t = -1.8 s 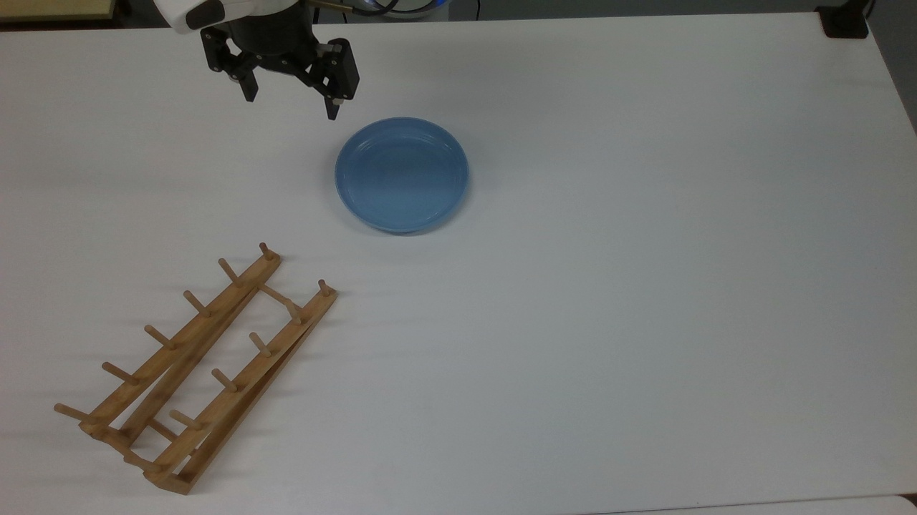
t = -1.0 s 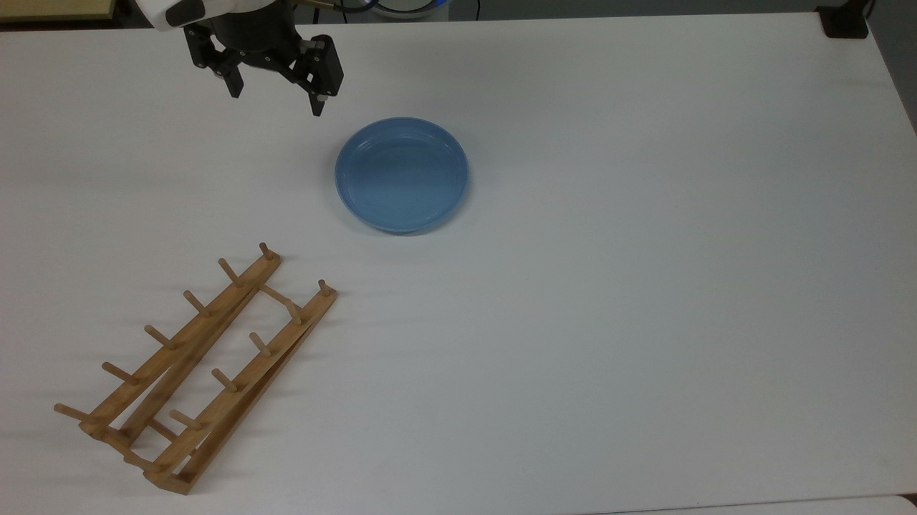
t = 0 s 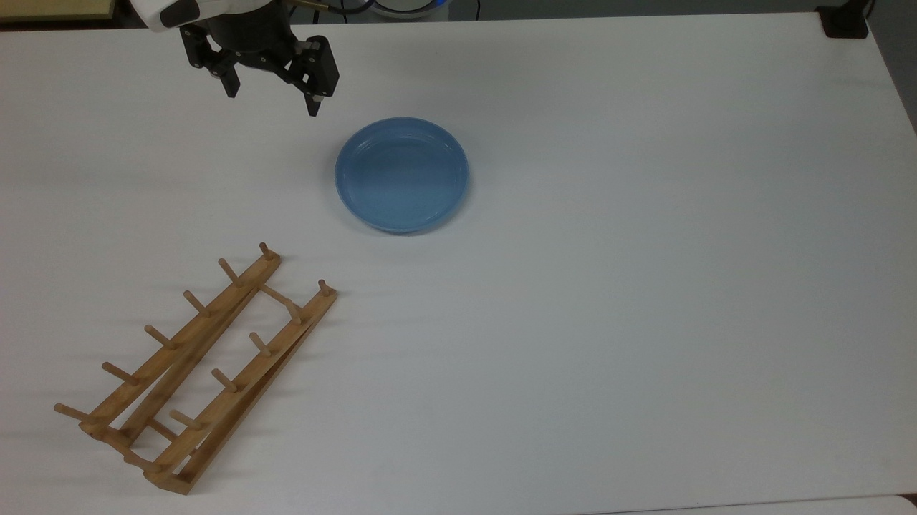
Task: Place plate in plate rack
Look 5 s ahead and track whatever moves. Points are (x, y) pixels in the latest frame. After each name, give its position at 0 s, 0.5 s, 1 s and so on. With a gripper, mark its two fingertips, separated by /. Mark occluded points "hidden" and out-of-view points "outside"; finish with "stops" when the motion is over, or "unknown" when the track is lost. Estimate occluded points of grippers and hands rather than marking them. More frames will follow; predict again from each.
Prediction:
gripper: (238, 93)/(312, 110) (237, 92)/(311, 110) (234, 92)/(308, 109) (234, 93)/(308, 110) (233, 89)/(308, 103) (236, 81)/(311, 91) (238, 79)/(313, 87) (238, 79)/(313, 87) (231, 76)/(306, 77) (266, 116)/(331, 105) (292, 176)/(343, 165)

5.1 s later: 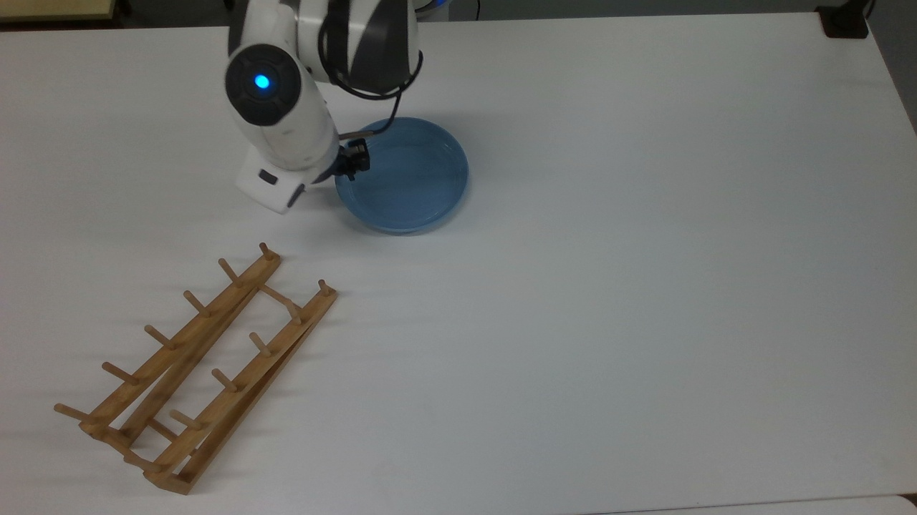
blue plate: (401, 175) (402, 175) (413, 183) (395, 170) (344, 184) (258, 231) (205, 271) (200, 291) (212, 298) (221, 298) (227, 299)
gripper: (303, 185)/(349, 175) (339, 199)/(369, 192) (351, 198)/(357, 197) (338, 191)/(341, 190) (267, 171)/(272, 170) (158, 205)/(163, 205) (103, 238)/(109, 239) (101, 262)/(107, 262) (124, 272)/(129, 272) (121, 274)/(148, 275) (94, 262)/(185, 265)

